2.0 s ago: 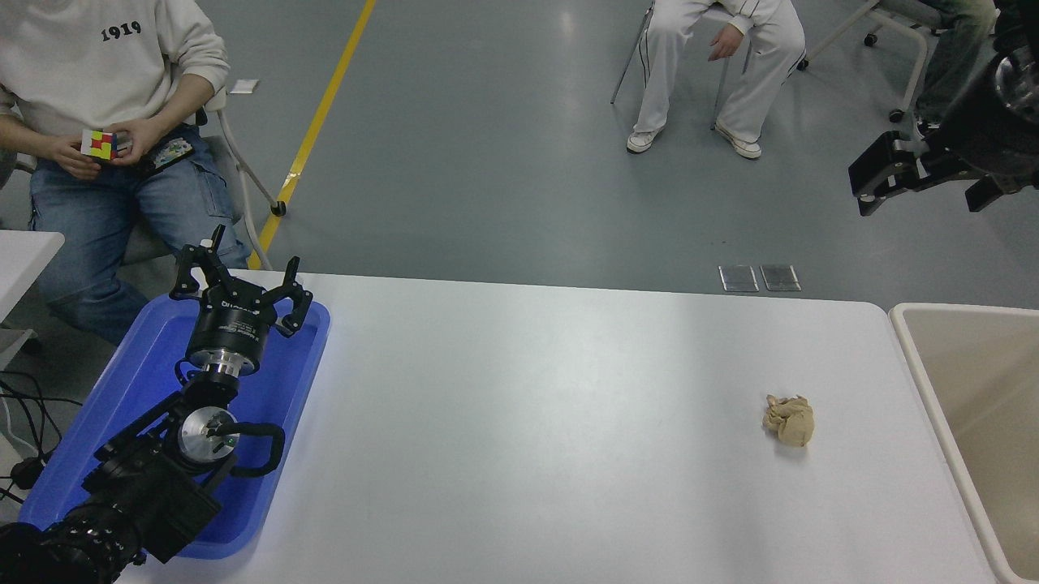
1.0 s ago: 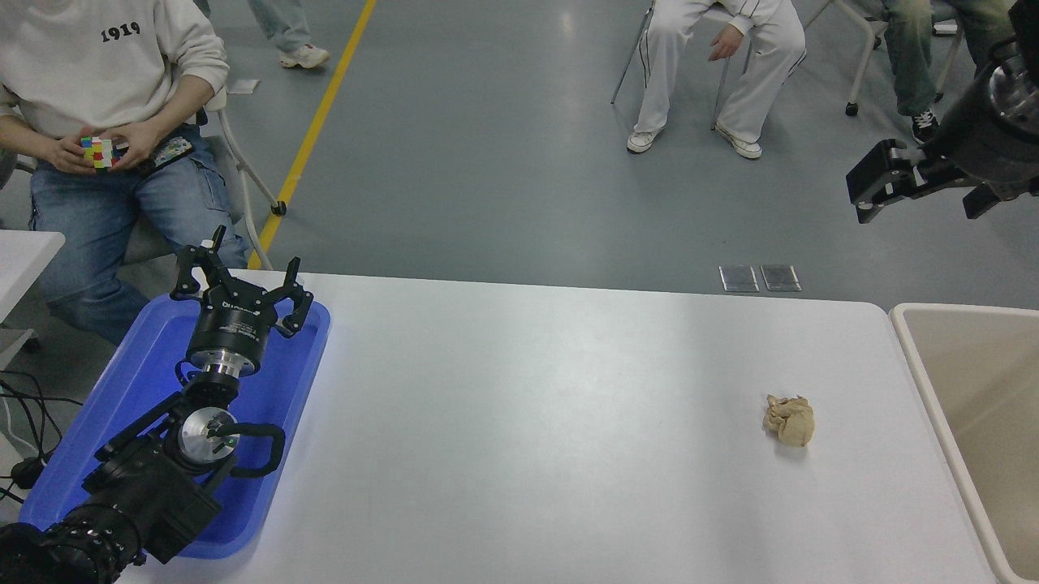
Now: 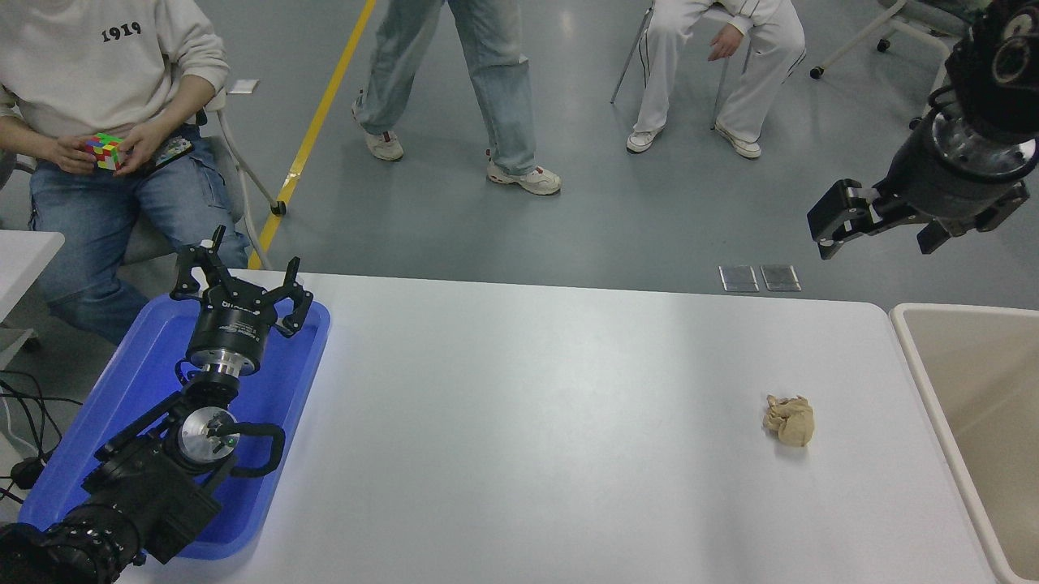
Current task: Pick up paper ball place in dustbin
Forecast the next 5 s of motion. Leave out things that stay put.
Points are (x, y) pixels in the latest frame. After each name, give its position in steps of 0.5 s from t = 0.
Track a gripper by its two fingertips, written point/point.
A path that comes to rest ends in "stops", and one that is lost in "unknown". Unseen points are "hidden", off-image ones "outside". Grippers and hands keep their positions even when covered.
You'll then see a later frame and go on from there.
crumpled brown paper ball: (789, 420) (789, 420) (789, 420) (789, 420) (789, 420) (789, 420) (790, 422) (791, 428) (791, 445) (804, 446) (818, 435)
robot's right gripper: (834, 246)/(928, 242) (777, 330)/(859, 329) (770, 372)/(844, 377) (780, 389)/(851, 398) (770, 400)/(838, 410) (772, 394)/(838, 407) (775, 404)/(830, 415) (793, 418)/(799, 420) (798, 434)/(798, 434) (806, 434)/(806, 434) (813, 429)/(813, 429)

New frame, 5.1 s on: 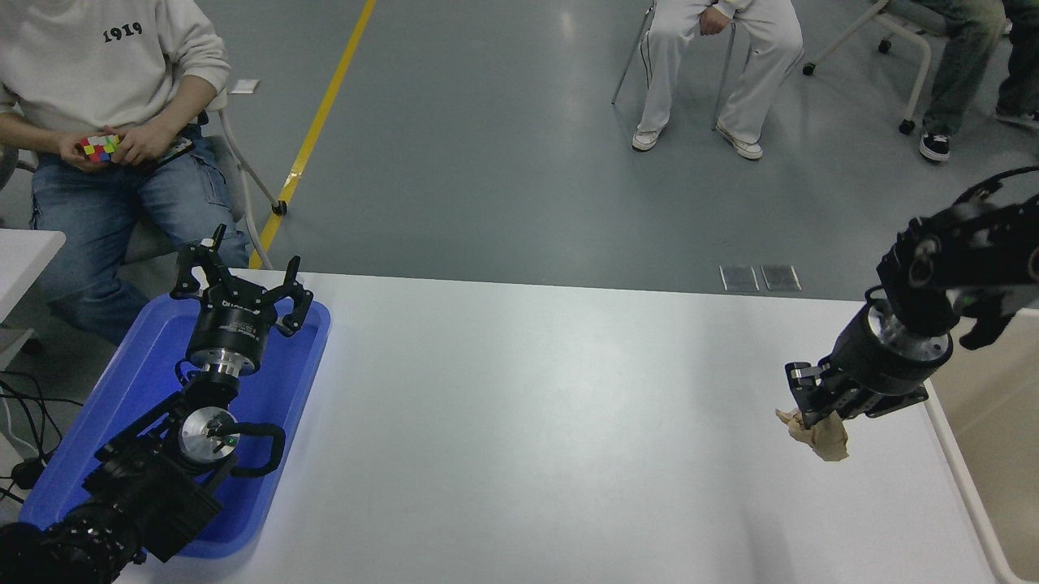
crumpled brown paper ball: (820, 433) (841, 356) (865, 289) (924, 292) (1034, 308) hidden hidden (1034, 429) (1035, 433) hidden hidden
robot's right gripper: (816, 424)/(816, 424) (837, 355)/(837, 355) (864, 279)/(864, 279) (906, 279)/(906, 279) outside outside outside outside outside outside outside

